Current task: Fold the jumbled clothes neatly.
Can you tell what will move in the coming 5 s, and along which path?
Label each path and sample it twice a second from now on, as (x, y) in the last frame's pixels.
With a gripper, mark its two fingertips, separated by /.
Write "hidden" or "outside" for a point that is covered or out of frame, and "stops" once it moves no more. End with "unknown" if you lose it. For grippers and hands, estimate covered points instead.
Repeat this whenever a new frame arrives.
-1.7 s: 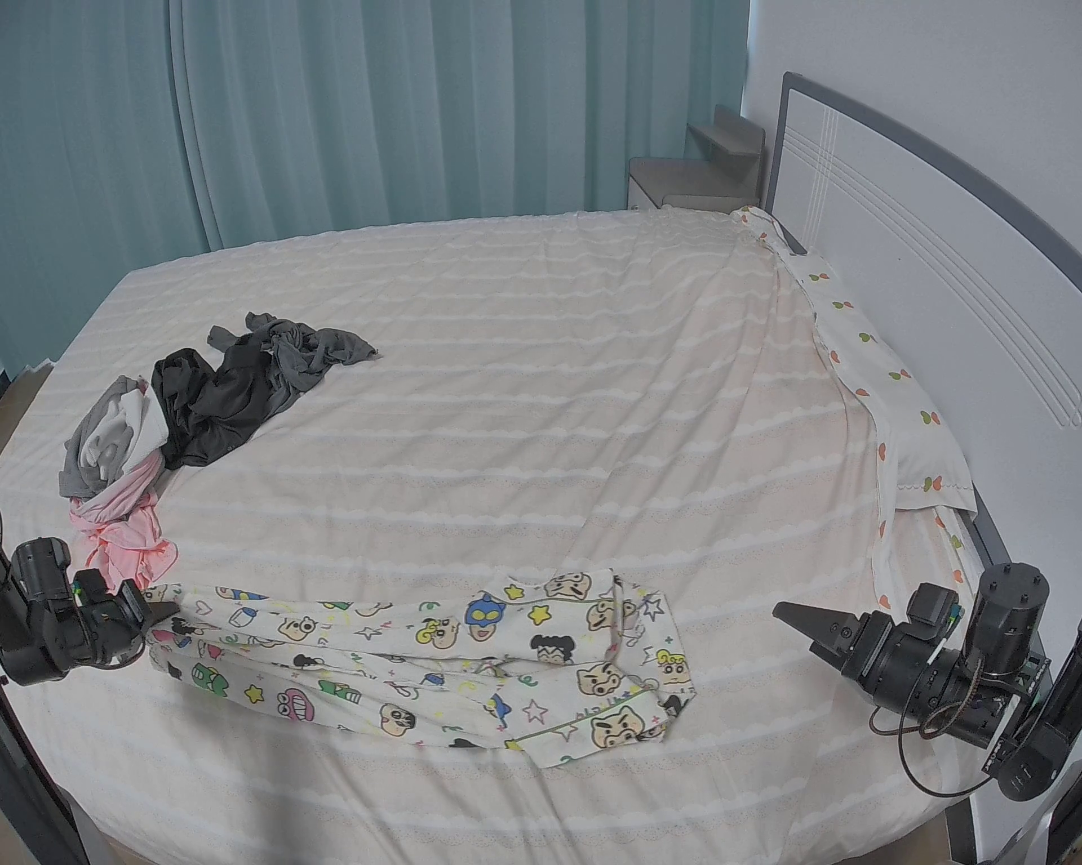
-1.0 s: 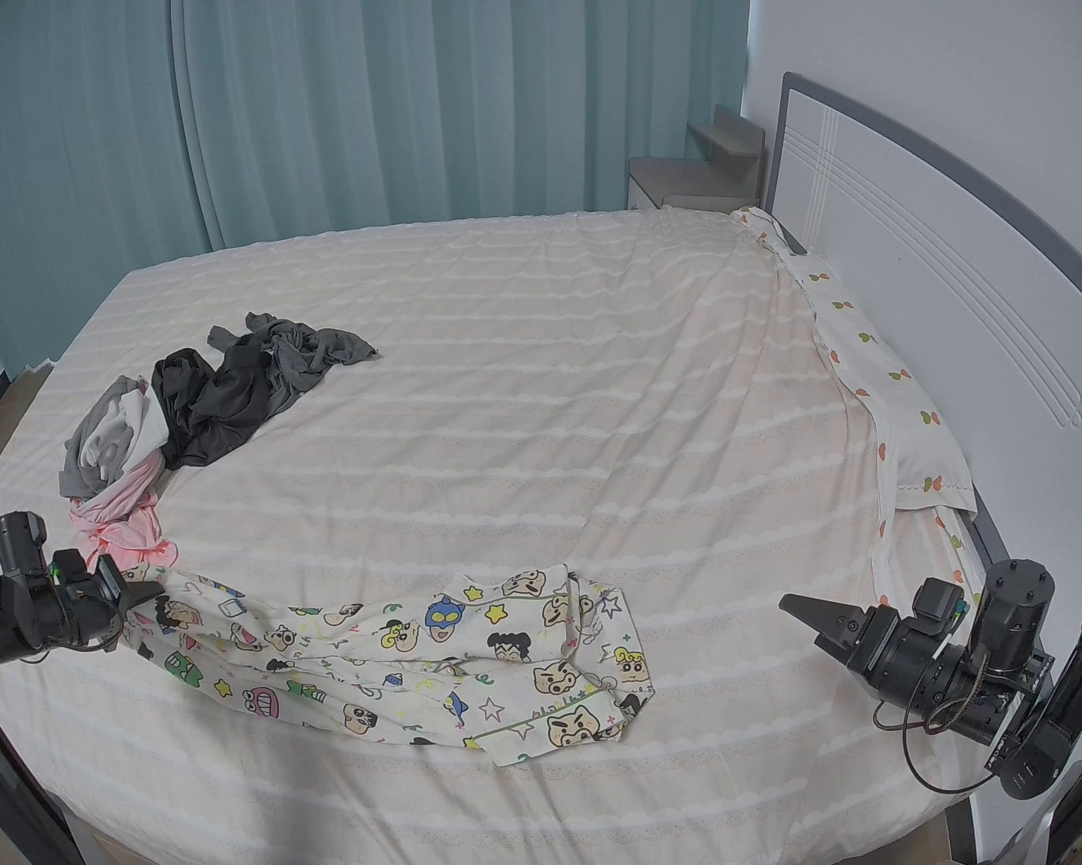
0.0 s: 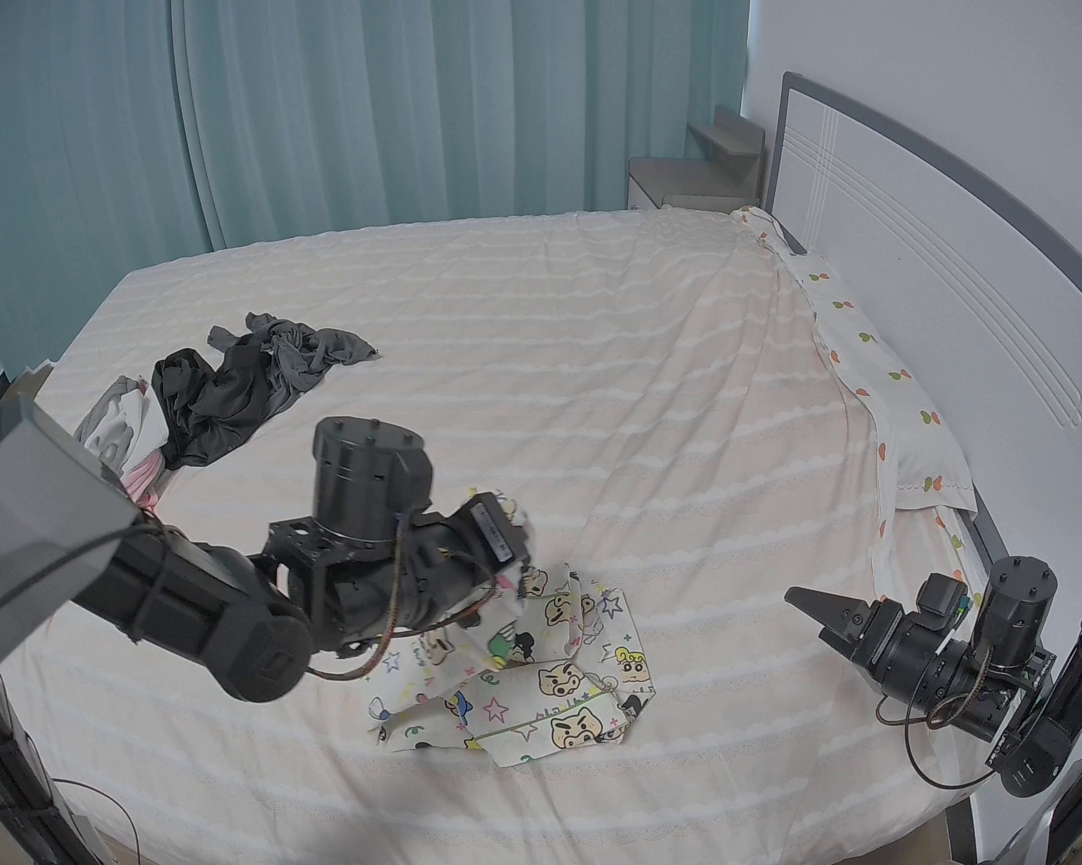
white cartoon-print garment: (511, 655) (520, 661) (529, 667) (529, 667) (529, 667) (529, 667) (530, 665) stops
robot's left gripper: (527, 529)/(532, 526) (557, 553)/(574, 540) (501, 552)/(567, 497) (324, 639)/(362, 578) (268, 698)/(282, 630) (266, 724)/(277, 655) stops
robot's right gripper: (794, 586)/(824, 625) (793, 586)/(824, 625) (790, 589)/(822, 627) (711, 601)/(759, 622) (602, 577)/(668, 589) (583, 584)/(650, 586) (615, 562)/(623, 561) (628, 528)/(632, 528) (608, 534)/(676, 540) (594, 595)/(664, 596) (587, 636)/(657, 633)

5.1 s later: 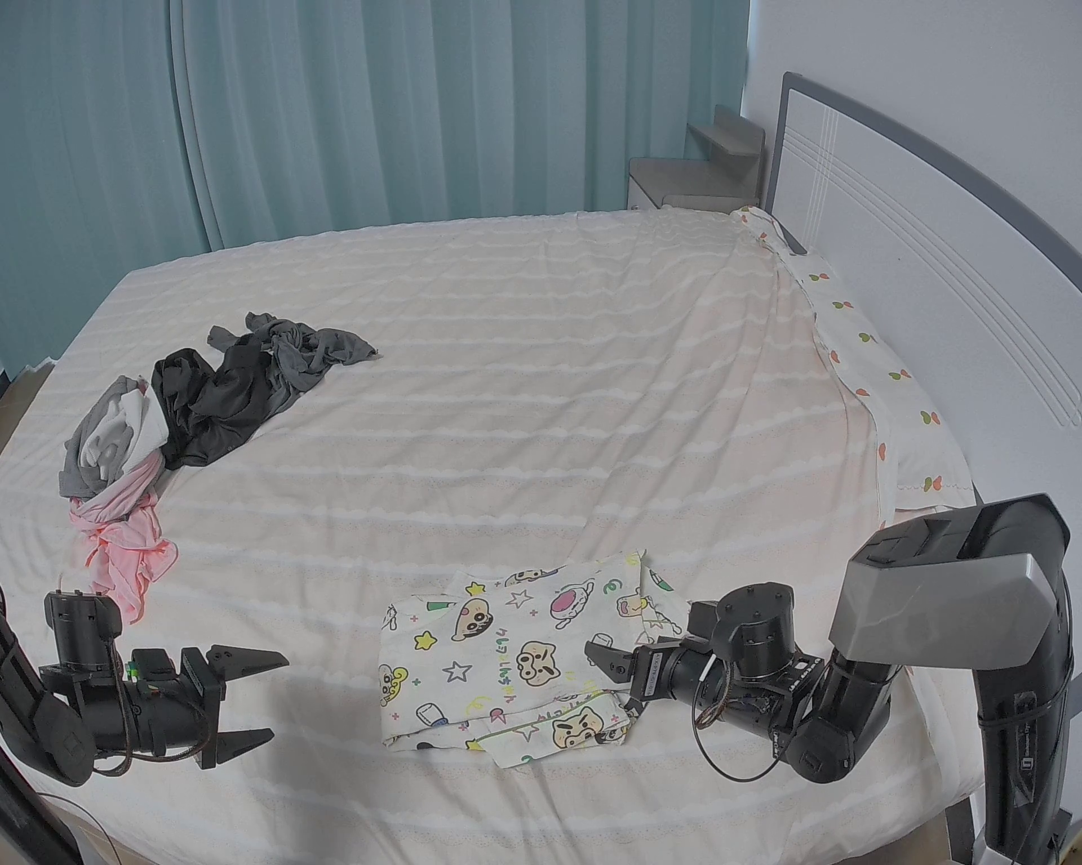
robot's left gripper: (268, 729)/(279, 661) (268, 729)/(280, 661) (268, 729)/(280, 661) (268, 729)/(280, 661) (268, 729)/(280, 661) (268, 730)/(280, 661) (276, 707)/(294, 643) (336, 662)/(386, 633) (391, 657)/(444, 635) (413, 661)/(466, 638) (437, 649)/(442, 647)
robot's right gripper: (590, 638)/(659, 634) (595, 654)/(641, 650) (626, 659)/(629, 658) (640, 648)/(642, 648) (660, 659)/(663, 658) (663, 696)/(670, 694) (660, 670)/(720, 663) (636, 645)/(695, 644) (617, 633)/(675, 634) (594, 629)/(651, 630) (601, 647)/(616, 646)

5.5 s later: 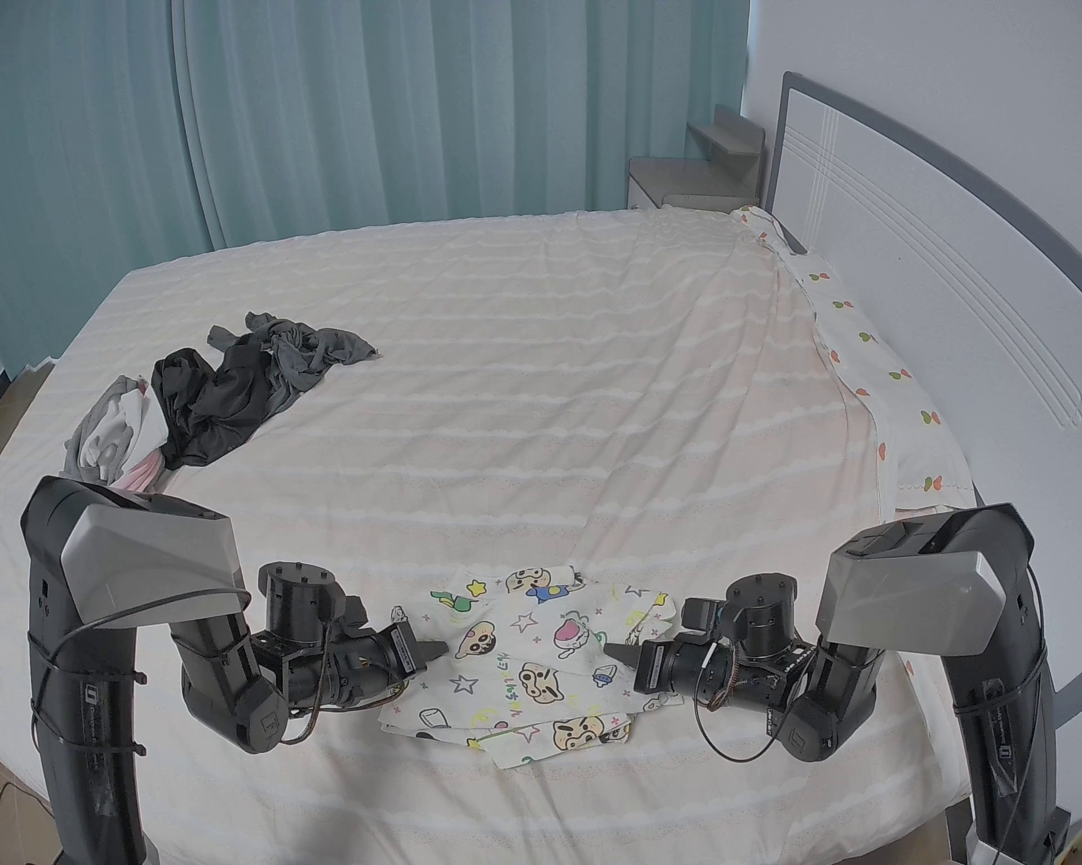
white cartoon-print garment: (531, 664) (531, 661) (529, 658) (525, 660) (523, 664) (522, 663) (517, 651) (511, 648) (506, 653) (509, 658) (513, 663)
robot's left gripper: (439, 644)/(443, 642) (434, 632)/(438, 629) (429, 628)/(433, 625) (424, 637)/(429, 634) (420, 643)/(424, 640) (420, 651)/(424, 649) (413, 639)/(417, 636) (394, 638)/(399, 635) (393, 642)/(398, 639) (384, 652)/(402, 640) (332, 604)/(379, 572)
robot's right gripper: (607, 639)/(609, 639) (609, 637)/(612, 637) (607, 638)/(610, 638) (606, 634)/(609, 634) (605, 635)/(608, 635) (605, 635)/(608, 635) (605, 636)/(608, 636) (604, 634)/(606, 634) (597, 638)/(600, 638) (580, 635)/(619, 635) (627, 579)/(686, 584)

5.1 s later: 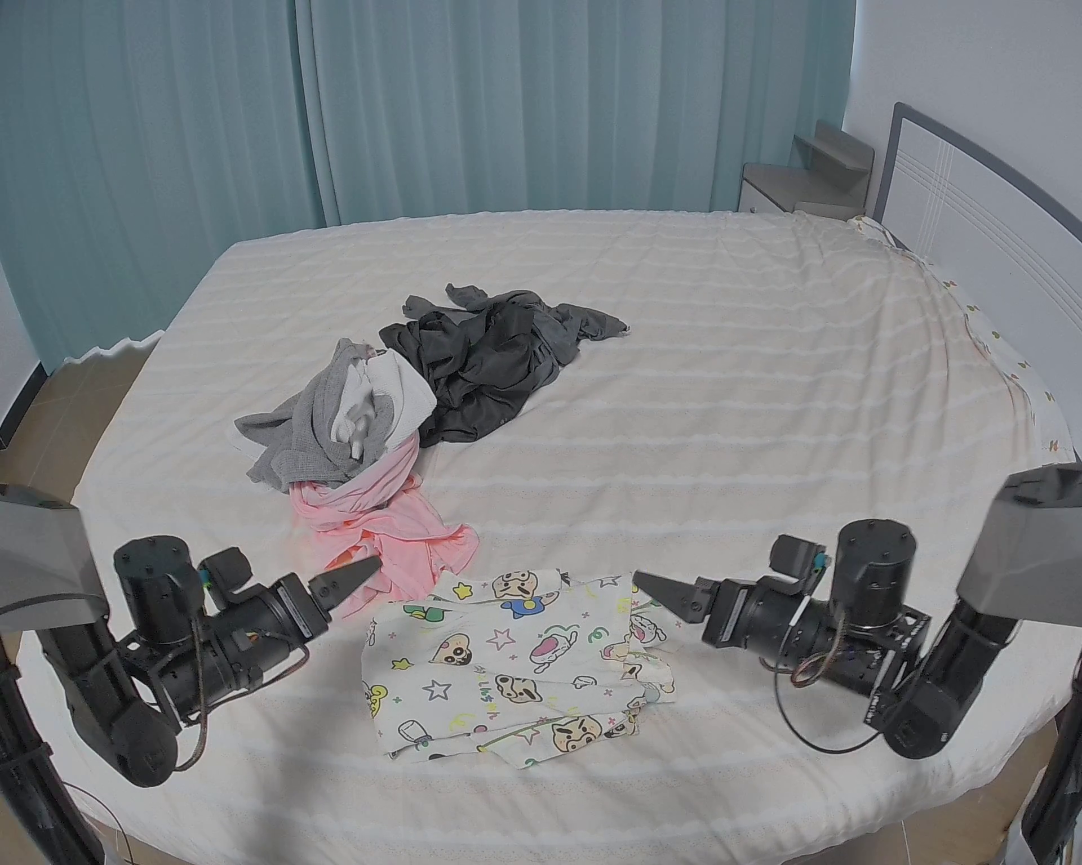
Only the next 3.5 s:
robot's left gripper: (318, 581)/(364, 548) (226, 566)/(272, 536) (83, 645)/(120, 652) (36, 713)/(100, 732) (54, 724)/(131, 769) stops
robot's right gripper: (650, 559)/(709, 567) (822, 509)/(881, 519) (1037, 551)/(1075, 561) (1038, 697)/outside (1018, 724)/(1076, 683) stops

